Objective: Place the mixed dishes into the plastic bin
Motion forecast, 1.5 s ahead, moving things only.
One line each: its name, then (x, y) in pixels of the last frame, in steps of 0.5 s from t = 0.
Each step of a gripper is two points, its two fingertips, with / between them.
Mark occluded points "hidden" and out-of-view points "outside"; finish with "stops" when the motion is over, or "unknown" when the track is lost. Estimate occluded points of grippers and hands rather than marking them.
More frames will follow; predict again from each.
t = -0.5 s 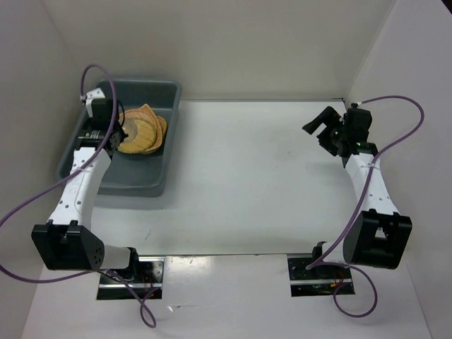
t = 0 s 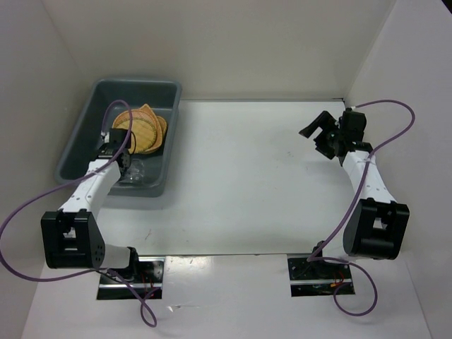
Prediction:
clear plastic cup: (133, 171) (145, 170) stops
robot's left gripper: (126, 176)/(126, 176) (138, 173)/(138, 173) (130, 159)/(143, 152) (140, 121)/(162, 117)

